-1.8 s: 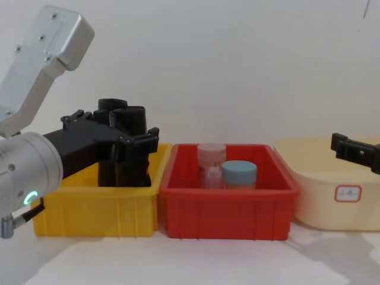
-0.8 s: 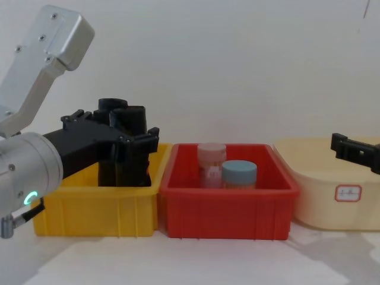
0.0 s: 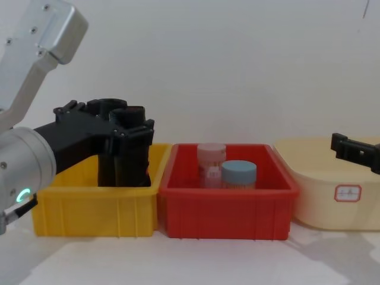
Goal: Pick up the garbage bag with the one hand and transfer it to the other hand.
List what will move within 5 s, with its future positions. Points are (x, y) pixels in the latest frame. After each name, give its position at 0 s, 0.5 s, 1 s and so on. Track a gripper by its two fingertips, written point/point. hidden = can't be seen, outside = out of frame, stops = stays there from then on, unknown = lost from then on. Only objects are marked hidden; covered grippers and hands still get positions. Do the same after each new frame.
black garbage bag roll: (131, 164) (131, 164) (131, 164) (132, 164) (133, 164) (137, 148) (145, 108) (177, 73) (241, 68) (295, 80) (317, 86)
left gripper: (150, 131)/(95, 110) (135, 136)/(78, 118) (139, 145)/(84, 128) (145, 143)/(98, 127) (151, 140)/(113, 126) (158, 124)/(124, 111) (167, 85)/(131, 75) (202, 48)/(166, 38) (268, 41)/(233, 33) (324, 51)/(289, 44) (347, 56)/(311, 49)

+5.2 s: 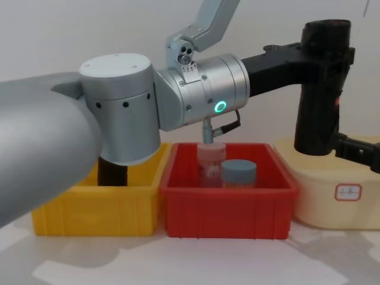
black garbage bag roll: (321, 87) (324, 88) (325, 88) (325, 88) (325, 88) (323, 89) (320, 89) (323, 88) (348, 85) (375, 80) (379, 110)
left gripper: (351, 57)/(315, 50) (353, 58)/(318, 50) (354, 58)/(319, 50) (354, 58)/(319, 50) (354, 58)/(319, 50) (354, 58)/(319, 50) (356, 58)/(317, 50) (364, 62)/(313, 50) (366, 62)/(311, 49) (367, 62)/(311, 49) (359, 62)/(304, 48)
right gripper: (335, 143)/(379, 125) (328, 142)/(379, 125) (316, 142)/(372, 123) (302, 139)/(357, 120) (285, 128)/(339, 113) (281, 122)/(330, 107) (285, 119)/(321, 109) (289, 118)/(325, 107) (314, 113)/(350, 103) (357, 108)/(375, 99) (361, 96)/(379, 85)

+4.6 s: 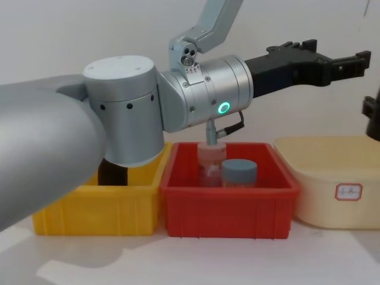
black garbage bag roll: (379, 79) (379, 118) (379, 156) (379, 173) (379, 173) hidden hidden hidden hidden hidden hidden
left gripper: (367, 62)/(311, 49) (358, 61)/(302, 48) (348, 60)/(292, 47) (312, 62)/(255, 47) (247, 69)/(188, 52) (199, 76)/(136, 56) (185, 76)/(119, 54) (179, 76)/(112, 54) stops
right gripper: (366, 107)/(379, 98) (359, 93)/(379, 81) (352, 79)/(379, 65) (323, 90)/(371, 72) (278, 128)/(330, 104) (254, 147)/(305, 124) (239, 155)/(288, 134) (225, 165)/(273, 143) (222, 166)/(269, 146) (221, 166)/(268, 147) (219, 168)/(265, 152)

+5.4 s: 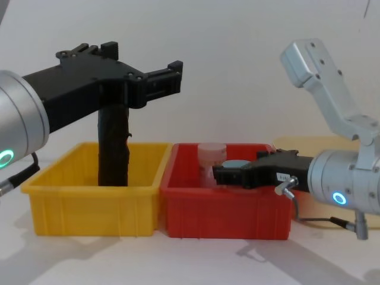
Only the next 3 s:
toothpick jar with blue lid: (239, 192) (239, 192) (242, 191) (244, 173) (258, 129) (295, 108) (334, 139)
right gripper: (216, 174)/(262, 158) (218, 178)/(264, 165) (226, 178)/(257, 167) (229, 158)/(260, 149) (244, 113)/(276, 105) (280, 89)/(315, 82) (318, 112)/(357, 103)

